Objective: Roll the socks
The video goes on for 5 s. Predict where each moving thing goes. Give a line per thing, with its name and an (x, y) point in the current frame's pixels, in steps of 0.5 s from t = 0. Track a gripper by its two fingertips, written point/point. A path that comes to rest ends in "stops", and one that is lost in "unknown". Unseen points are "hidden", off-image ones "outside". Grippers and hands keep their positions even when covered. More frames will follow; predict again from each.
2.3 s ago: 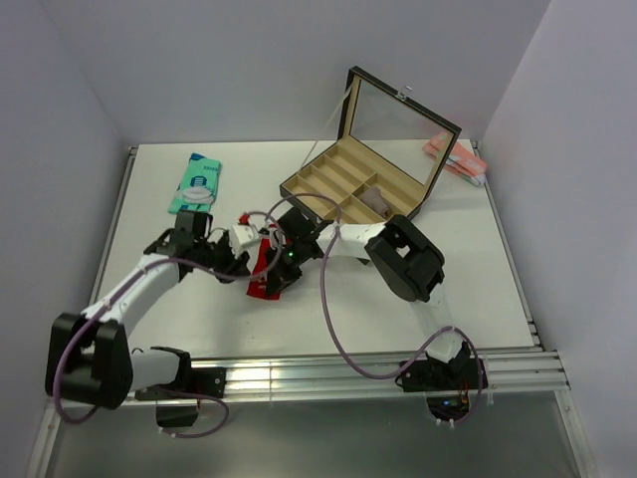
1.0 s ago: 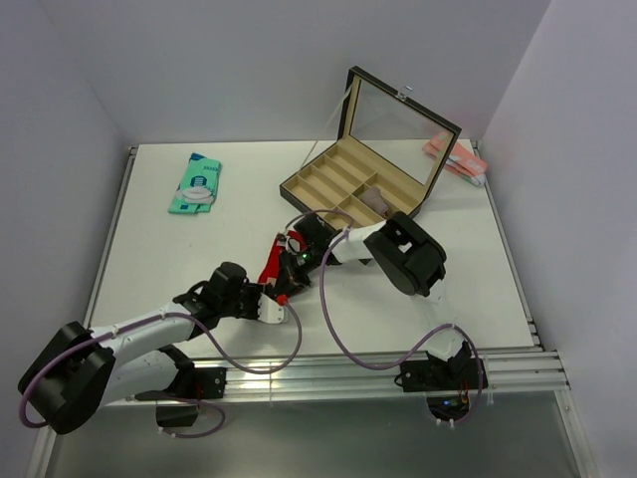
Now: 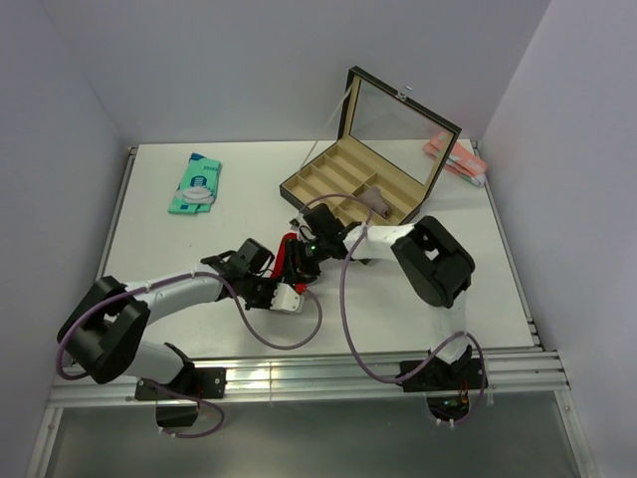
red socks: (289, 265) (286, 292) (284, 298) (284, 298) (284, 298) (284, 297) (284, 297) (285, 295) (287, 290) (276, 293) (276, 291)
robot's left gripper: (275, 302)/(275, 304) (270, 325)/(269, 327) (270, 328)/(269, 329) (269, 328)/(268, 328) (271, 327)/(270, 327) (271, 326)/(271, 326) (271, 326)/(271, 326) (272, 325)/(272, 325) (279, 293)/(278, 294) (248, 243)/(250, 246) (244, 253)/(248, 261)
robot's right gripper: (277, 285)/(286, 287) (309, 270)/(320, 274) (317, 276)/(329, 275) (288, 310)/(300, 302) (267, 341)/(276, 327) (272, 334)/(280, 320) (274, 336)/(281, 322) (279, 326)/(279, 326) (281, 321)/(281, 321) (276, 317)/(276, 317) (276, 323)/(276, 323)

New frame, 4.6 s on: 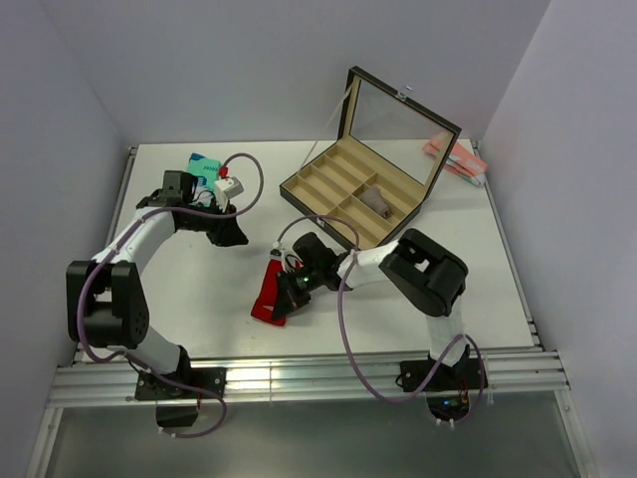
red socks: (275, 292) (276, 291) (277, 291) (278, 291) (278, 291) (278, 292) (283, 297) (286, 300) (283, 304) stops
robot's left gripper: (245, 238)/(248, 241) (253, 263)/(257, 271) (256, 284)/(259, 313) (267, 301)/(266, 327) (270, 304)/(269, 321) (272, 310)/(271, 321) (276, 316)/(276, 316) (272, 324)/(272, 324) (271, 328)/(271, 328) stops
robot's right gripper: (273, 319)/(273, 319) (277, 321)/(277, 321) (279, 316)/(280, 316) (279, 316)/(280, 316) (280, 315)/(281, 316) (280, 315)/(281, 315) (279, 310)/(287, 312) (304, 275)/(316, 278) (316, 289)/(328, 286) (271, 328)/(283, 316) (271, 337)/(280, 326)

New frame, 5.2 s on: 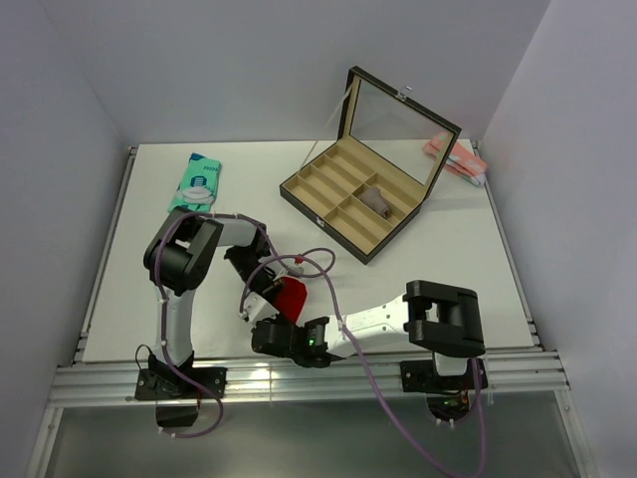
red socks: (284, 306) (285, 307) (282, 303) (282, 299) (282, 297) (283, 296) (291, 294) (297, 304) (289, 315) (280, 323) (277, 325)
robot's left gripper: (270, 329)/(270, 329) (272, 304)/(272, 307) (252, 254)/(255, 263) (266, 295)/(266, 311) (272, 304)/(271, 319) (277, 306)/(275, 320) (285, 306)/(284, 313) (286, 313)/(284, 319) (283, 321)/(282, 325) (271, 336)/(271, 338) (270, 337)/(270, 338)
robot's right gripper: (274, 333)/(277, 328) (283, 328)/(286, 325) (285, 324)/(288, 322) (284, 313)/(286, 313) (284, 313)/(287, 313) (284, 313)/(287, 313) (291, 311)/(297, 311) (317, 285)/(331, 285) (329, 297)/(342, 294) (288, 334)/(302, 321) (276, 347)/(288, 330)

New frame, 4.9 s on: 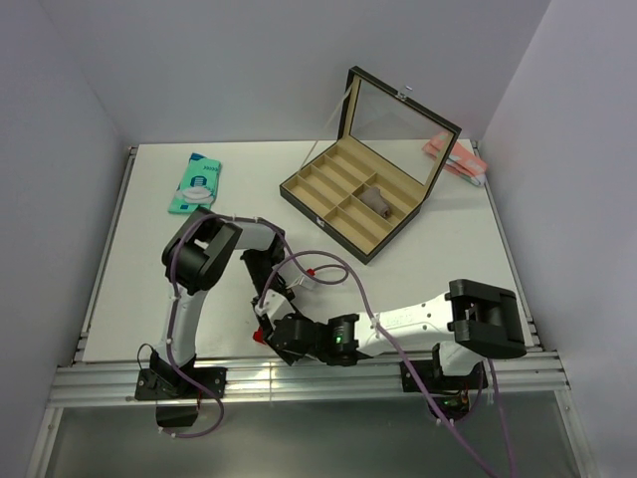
red socks: (277, 325) (276, 326) (280, 321) (278, 315) (272, 311) (277, 306) (274, 305) (277, 304) (279, 304) (278, 309) (272, 321)
robot's left gripper: (270, 337)/(270, 338) (270, 337)/(271, 338) (280, 311)/(282, 313) (269, 273)/(272, 276) (256, 275)/(260, 290) (267, 292)/(266, 312) (267, 307)/(264, 326) (273, 305)/(272, 317) (275, 312)/(274, 318) (274, 311)/(273, 315) (269, 322)/(269, 324)
robot's right gripper: (276, 346)/(289, 330) (277, 346)/(283, 338) (283, 335)/(286, 332) (282, 327)/(284, 325) (277, 320)/(279, 320) (282, 315)/(285, 315) (283, 314)/(285, 315) (284, 314)/(286, 314) (293, 305)/(303, 305) (326, 287)/(339, 287) (311, 310)/(325, 303)

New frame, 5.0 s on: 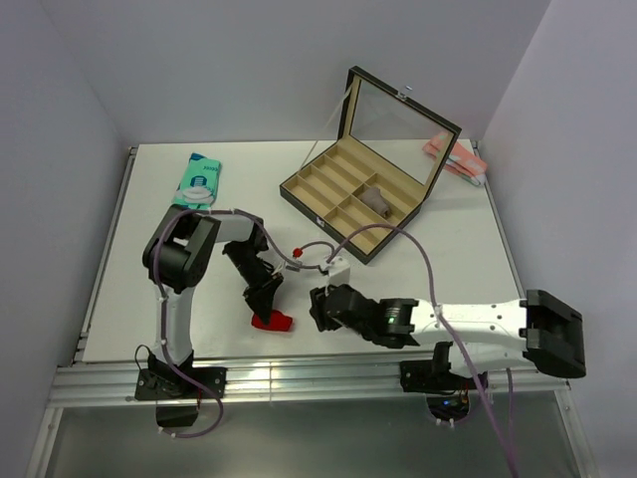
red socks: (272, 321) (267, 327) (266, 329) hidden hidden hidden (267, 308) (286, 285) (322, 229) hidden (369, 199)
robot's left gripper: (269, 322)/(269, 324) (264, 329)/(265, 329) (264, 329)/(265, 330) (264, 329)/(265, 329) (263, 328)/(264, 328) (264, 316)/(265, 316) (260, 274)/(261, 275) (243, 234)/(244, 234) stops
robot's right gripper: (311, 310)/(325, 303) (284, 328)/(296, 312) (270, 341)/(280, 323) (270, 342)/(278, 324) (272, 334)/(277, 323) (270, 326)/(276, 317) (271, 317)/(277, 309) (293, 293)/(299, 288) (323, 240)/(330, 238) (368, 202)/(376, 199) (370, 207)/(376, 204)

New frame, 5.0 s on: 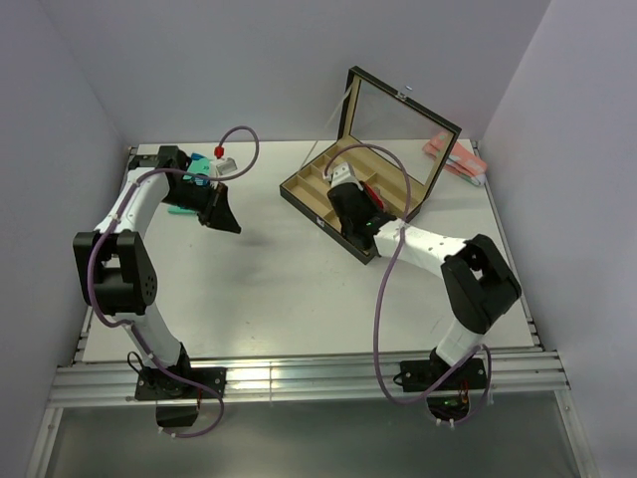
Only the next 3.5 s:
red socks: (369, 198) (368, 205) hidden hidden (365, 214) stops
robot's right gripper: (370, 206)/(376, 203) (370, 216)/(376, 212) (368, 221)/(374, 218) (367, 223)/(373, 220) (368, 222)/(377, 219) (366, 214)/(380, 210) (366, 194)/(386, 192) (393, 218)/(418, 217)

